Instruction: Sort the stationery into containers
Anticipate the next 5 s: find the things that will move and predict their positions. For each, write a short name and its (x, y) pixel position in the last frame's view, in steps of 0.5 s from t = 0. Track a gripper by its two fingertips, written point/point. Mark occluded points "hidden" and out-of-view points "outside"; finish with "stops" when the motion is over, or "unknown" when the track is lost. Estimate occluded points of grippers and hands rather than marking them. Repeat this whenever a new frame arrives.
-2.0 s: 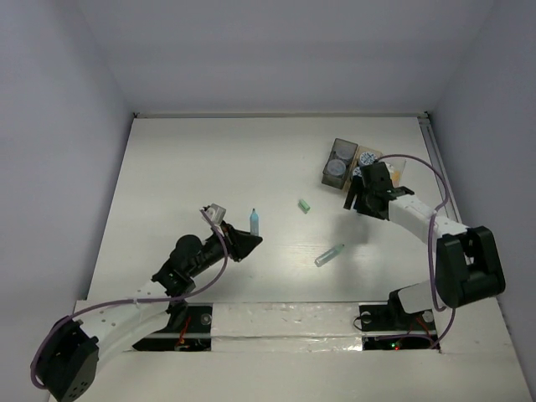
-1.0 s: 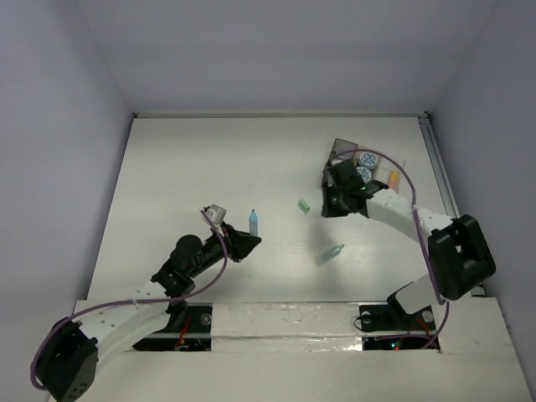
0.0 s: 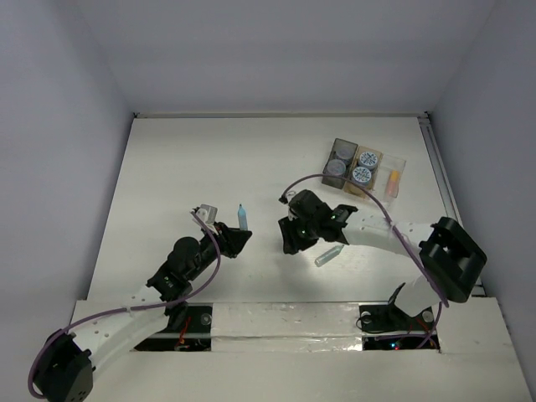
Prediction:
blue highlighter: (242, 219) (242, 219) (242, 220) (243, 220) (244, 220) (250, 223) (261, 220) stops
blue highlighter cap: hidden hidden hidden hidden (297, 234) (293, 223) (272, 181) (264, 184) (263, 184) (263, 187) (263, 192)
left gripper: (250, 230)/(252, 233) (250, 230)/(252, 233) (251, 230)/(252, 233) (251, 231)/(253, 234) (252, 232)/(254, 234) (256, 234)/(258, 237) (268, 234)/(270, 237) (271, 231)/(273, 234) stops
right gripper: (286, 253)/(292, 254) (284, 253)/(291, 255) (291, 244)/(301, 242) (289, 239)/(300, 237) (292, 235)/(300, 235) (289, 223)/(296, 225) (268, 177)/(271, 181) (260, 180)/(263, 184) (259, 181)/(261, 185) (259, 184)/(261, 188) (259, 189)/(262, 193)

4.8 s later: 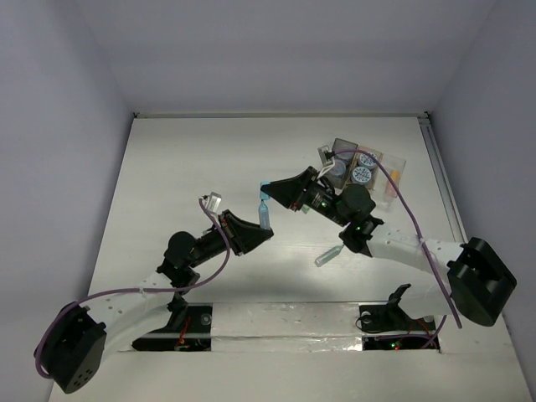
blue highlighter: (264, 217) (264, 217) (264, 217) (263, 220) (265, 221) (268, 224) (267, 228) (266, 223) (260, 183) (255, 171) (257, 188)
blue highlighter cap: (265, 190) (262, 196) (260, 200) (260, 205) (263, 206) (268, 208) (268, 209) (271, 205) (269, 169) (262, 157) (264, 174)
left gripper: (271, 230)/(274, 234) (271, 230)/(274, 234) (271, 232)/(274, 236) (271, 235)/(273, 240) (272, 237)/(275, 241) (274, 239)/(276, 243) (272, 240)/(274, 244) (267, 232)/(268, 236) (257, 195)/(259, 199) (252, 185)/(254, 189) (253, 201)/(256, 204)
right gripper: (260, 187)/(263, 191) (257, 192)/(260, 196) (256, 197)/(259, 201) (256, 203)/(259, 207) (259, 204)/(261, 208) (264, 205)/(266, 209) (264, 206)/(265, 210) (267, 204)/(269, 208) (265, 250)/(266, 254) (271, 260)/(266, 272) (277, 226)/(264, 242)

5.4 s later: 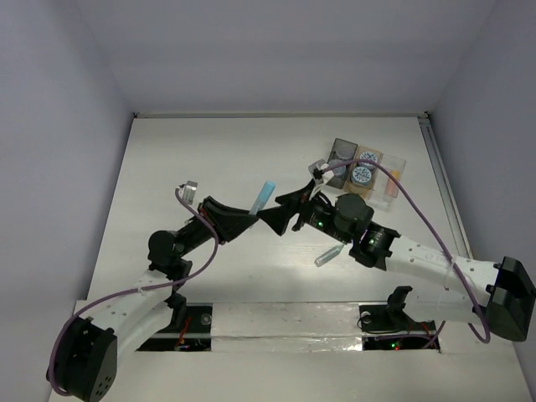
blue highlighter: (260, 202) (266, 205) (314, 184) (384, 168) (384, 179) (380, 181) (379, 181) hidden (379, 181) stops
blue highlighter cap: (268, 189) (274, 190) (320, 171) hidden (384, 173) hidden hidden hidden (381, 173) stops
green highlighter: (329, 255) (329, 255) (329, 255) (329, 255) (329, 255) hidden hidden hidden (278, 234) stops
left gripper: (256, 214)/(259, 218) (259, 218)/(262, 223) (265, 225)/(270, 232) (285, 246)/(290, 252) (310, 251)/(315, 260) (327, 250)/(332, 260) (335, 250)/(339, 256) (318, 251)/(322, 256) (287, 243)/(292, 248) (273, 240)/(277, 244) (271, 240)/(275, 245)
right gripper: (276, 199)/(257, 214) (269, 202)/(258, 210) (309, 184)/(308, 189) (380, 167)/(379, 173) (382, 170)/(386, 175) (371, 171)/(381, 180) (365, 172)/(379, 187) (367, 177)/(375, 189) (322, 191)/(333, 197) (299, 201)/(312, 201) (297, 207)/(311, 202)

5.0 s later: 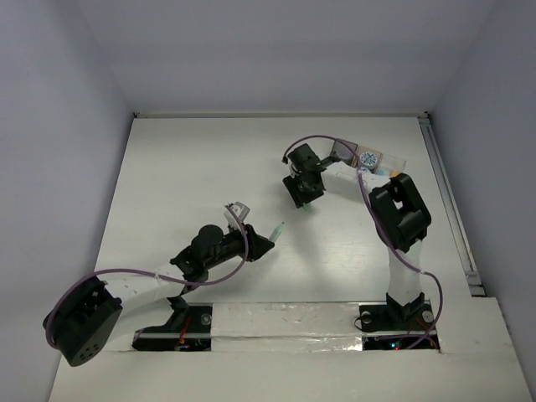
green highlighter: (275, 235) (279, 235) (280, 226) (275, 216) stops
green highlighter cap: (304, 205) (300, 196) (289, 188) (281, 195) (281, 195) (278, 199) (276, 200) (275, 200) stops
left gripper: (271, 240)/(275, 245) (275, 239)/(279, 244) (277, 231)/(280, 236) (274, 222)/(277, 226) stops
right gripper: (297, 207)/(311, 202) (296, 194)/(302, 194) (284, 182)/(288, 186) (276, 190)/(280, 194) (276, 190)/(279, 194) (273, 194)/(277, 198) (271, 194)/(275, 199) (271, 193)/(274, 199) stops

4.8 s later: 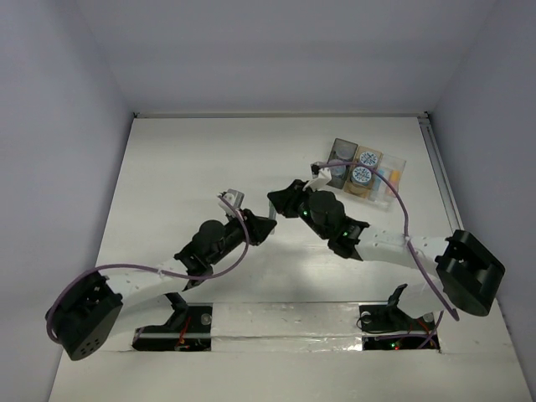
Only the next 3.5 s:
green highlighter: (272, 217) (270, 217) (269, 218) (271, 220) (286, 205) (354, 176) (387, 175) (386, 181)
green highlighter cap: (272, 202) (271, 200) (270, 201) (273, 202) (288, 189) (360, 164) (392, 167) (388, 172)
left gripper: (273, 219)/(277, 223) (271, 219)/(275, 223) (270, 220)/(274, 225) (272, 222)/(276, 226) (270, 219)/(280, 227) (257, 219)/(273, 235) (251, 226)/(269, 240) (245, 228)/(264, 240)
right gripper: (267, 195)/(271, 200) (265, 194)/(269, 199) (265, 196)/(268, 201) (268, 198)/(271, 203) (284, 184)/(288, 189) (357, 158)/(361, 163) (388, 156)/(394, 161) (383, 154)/(393, 159)

